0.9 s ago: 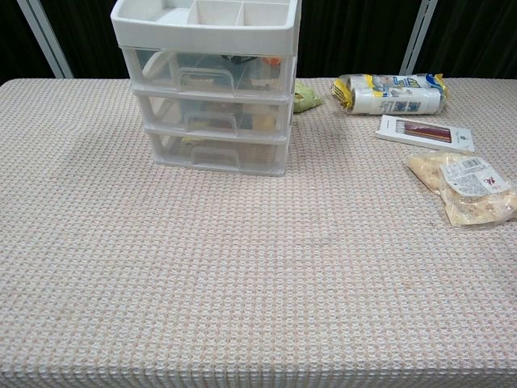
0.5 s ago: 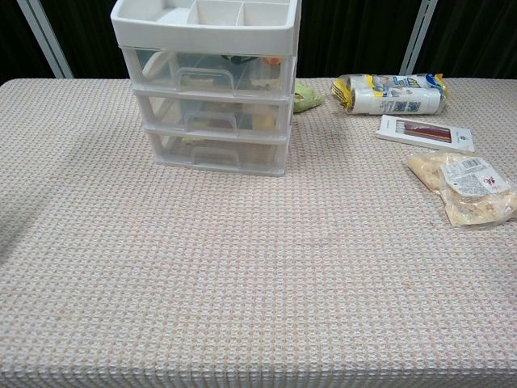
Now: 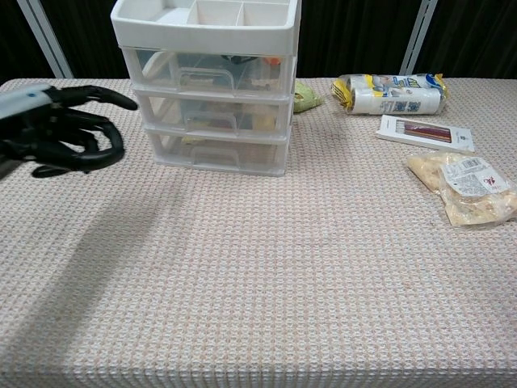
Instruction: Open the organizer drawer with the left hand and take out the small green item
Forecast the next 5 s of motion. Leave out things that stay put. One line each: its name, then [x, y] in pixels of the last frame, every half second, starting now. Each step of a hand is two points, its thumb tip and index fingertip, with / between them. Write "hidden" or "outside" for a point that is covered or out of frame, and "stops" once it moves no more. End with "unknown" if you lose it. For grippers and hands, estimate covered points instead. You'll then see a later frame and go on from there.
clear plastic drawer: [213, 116] [213, 116] [213, 116] [214, 116] [211, 119] [205, 125] [205, 127] [205, 128] [202, 134] [196, 143] [193, 149]
small green block: [243, 119] [243, 119] [243, 119] [243, 119] [242, 120] [239, 116] [239, 116] [239, 116] [236, 118] [229, 129] [227, 135]
left robot hand: [108, 126]/[136, 107] [219, 141]/[221, 123] [222, 133]/[221, 122] [224, 126]/[229, 120] [218, 131]/[225, 124] [208, 145]/[217, 135] [170, 163]/[175, 131] [168, 153]/[182, 120] [165, 151]/[182, 125] [154, 168]/[172, 145] [144, 185]/[168, 153]

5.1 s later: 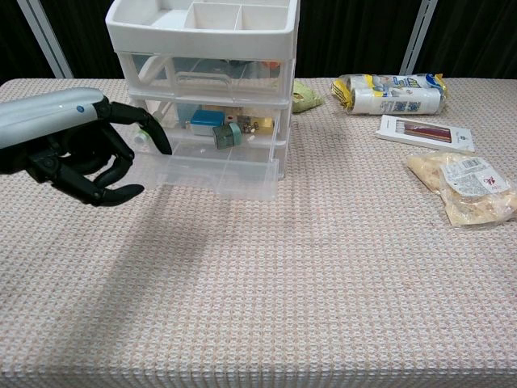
small green block: [227, 136] [226, 138] [226, 138] [226, 138] [226, 138] [220, 130] [201, 155] [195, 236] [194, 281] [175, 288] [175, 288]
left robot hand: [142, 188]/[168, 154] [149, 114]/[173, 76] [200, 124]/[233, 96] [210, 142]/[255, 122] [206, 145]/[253, 127] [199, 137]/[237, 122] [185, 161]/[218, 144] [180, 228]/[236, 203] [140, 177]/[179, 129] [57, 70]/[27, 6] outside

